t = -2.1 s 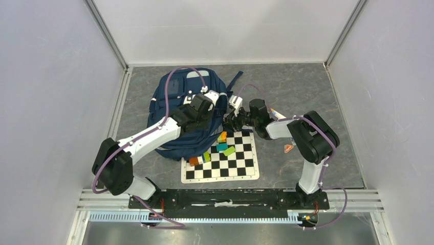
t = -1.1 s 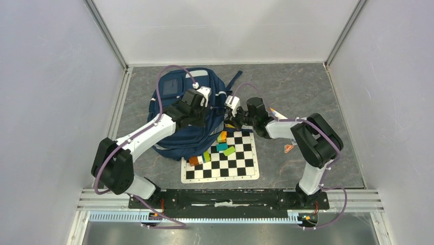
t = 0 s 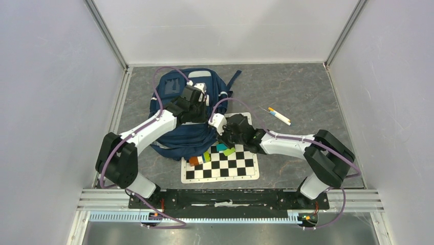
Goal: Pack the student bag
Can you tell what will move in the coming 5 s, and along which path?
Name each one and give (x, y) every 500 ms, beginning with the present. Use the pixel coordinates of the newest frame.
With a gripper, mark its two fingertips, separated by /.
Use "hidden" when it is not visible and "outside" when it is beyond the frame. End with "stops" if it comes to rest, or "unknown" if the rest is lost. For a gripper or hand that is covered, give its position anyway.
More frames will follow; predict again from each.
brown, white and green block stack: (199, 159) (199, 159) (199, 159) (199, 159) (203, 159) (216, 154) (216, 154) hidden (216, 156) stops
robot's left gripper: (206, 118)/(207, 118) (199, 112)/(209, 112) (187, 122)/(203, 131) (191, 127)/(200, 134) (205, 127)/(205, 127) (218, 120)/(218, 120) (220, 121)/(220, 121) (219, 118)/(219, 118) (180, 111)/(198, 110) (167, 126)/(178, 121) (177, 128)/(177, 128)
robot's right gripper: (218, 141)/(218, 141) (210, 147)/(210, 147) (211, 146)/(211, 146) (212, 146)/(212, 146) (220, 138)/(220, 138) (230, 129)/(230, 129) (216, 142)/(216, 142) (202, 150)/(202, 150) (205, 153)/(205, 153) stops

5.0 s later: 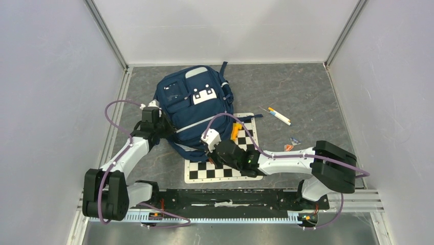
robot's left gripper: (178, 128)/(178, 128) (177, 125)/(177, 125) (173, 124)/(180, 119) (176, 126)/(189, 123) (178, 133)/(195, 133) (175, 143)/(192, 142) (177, 154)/(190, 151) (182, 153)/(189, 152) (180, 152)/(185, 151) (185, 149)/(185, 149) (181, 145)/(181, 145)
robot's right gripper: (207, 154)/(207, 154) (194, 157)/(194, 157) (184, 163)/(189, 154) (220, 139)/(235, 129) (224, 138)/(238, 135) (219, 136)/(231, 134) (221, 132)/(224, 132) (222, 125)/(222, 125) (222, 125)/(222, 125) (222, 125)/(222, 125) (230, 121)/(230, 121)

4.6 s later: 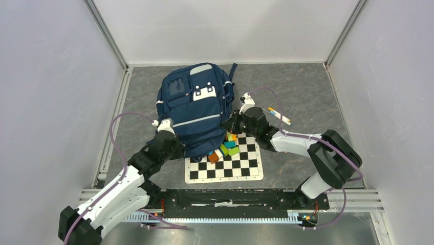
navy blue backpack: (195, 110) (204, 107) (206, 107) (207, 107) (207, 107) (207, 107) (207, 109) (207, 110) stops
orange block: (232, 136) (236, 134) (237, 135) (237, 137) hidden hidden hidden hidden (245, 135) stops
robot's left gripper: (184, 148)/(184, 148) (182, 143)/(182, 143) (185, 139)/(185, 139) (183, 141)/(183, 141) (183, 142)/(183, 142) (180, 140)/(180, 140) (174, 131)/(174, 131) (172, 129)/(172, 129) (173, 127)/(173, 127) (163, 114)/(178, 109) (182, 119)/(191, 115)
robot's right gripper: (223, 124)/(223, 124) (232, 120)/(232, 120) (235, 114)/(241, 111) (205, 136)/(209, 120) (187, 141)/(188, 130) (190, 139)/(190, 139) (198, 136)/(198, 136) (206, 145)/(206, 145) (204, 149)/(204, 148) (213, 139)/(220, 121) (229, 116)/(238, 103)

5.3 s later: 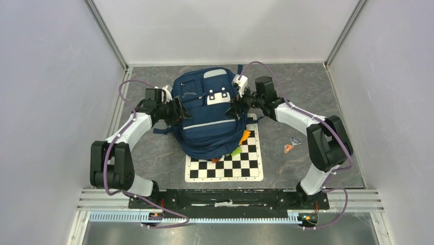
robot's left gripper: (182, 121)/(191, 117) (187, 121)/(187, 120) (184, 116)/(184, 116) (184, 116)/(184, 116) (184, 116)/(184, 116) (185, 116)/(185, 116) (185, 117)/(185, 117) (185, 117)/(185, 117) (185, 116)/(185, 116) stops
robot's right gripper: (226, 113)/(233, 101) (228, 122)/(234, 111) (235, 138)/(239, 128) (237, 129)/(243, 120) (237, 132)/(240, 123) (235, 133)/(236, 128) (235, 135)/(235, 135) (227, 139)/(227, 139) (216, 140)/(216, 140) (189, 139)/(189, 139) (173, 142)/(177, 135)

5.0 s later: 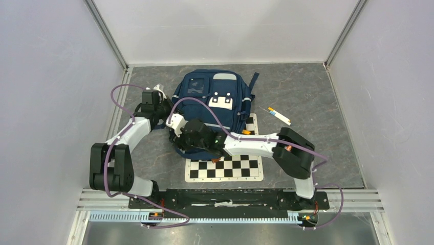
robot's left gripper: (183, 113)/(183, 113) (181, 110)/(195, 108) (203, 118)/(214, 131) (202, 125)/(210, 141) (200, 124)/(206, 136) (203, 122)/(205, 124) (209, 113)/(209, 113) stops
robot's right gripper: (173, 144)/(178, 135) (211, 126)/(224, 111) (245, 129)/(261, 121) (247, 128)/(263, 120) (248, 131)/(263, 123) (249, 135)/(264, 127) (262, 128)/(278, 124) (270, 119)/(280, 115) (273, 121)/(282, 118) (273, 124)/(278, 122) (275, 127)/(275, 127)

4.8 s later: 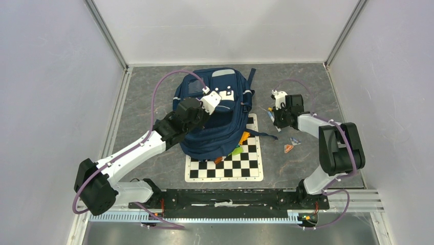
white marker with blue cap: (275, 121) (270, 127) (243, 129) hidden (221, 122) (219, 125) hidden hidden hidden hidden hidden
robot's right gripper: (275, 123)/(275, 123) (271, 129)/(271, 129) (246, 134)/(246, 134) (229, 127)/(229, 127) (229, 123)/(229, 123) (224, 125)/(224, 125) (222, 128)/(221, 118) (230, 129)/(236, 111) (267, 116)/(281, 107) (278, 109)/(290, 104) (274, 115)/(284, 111)

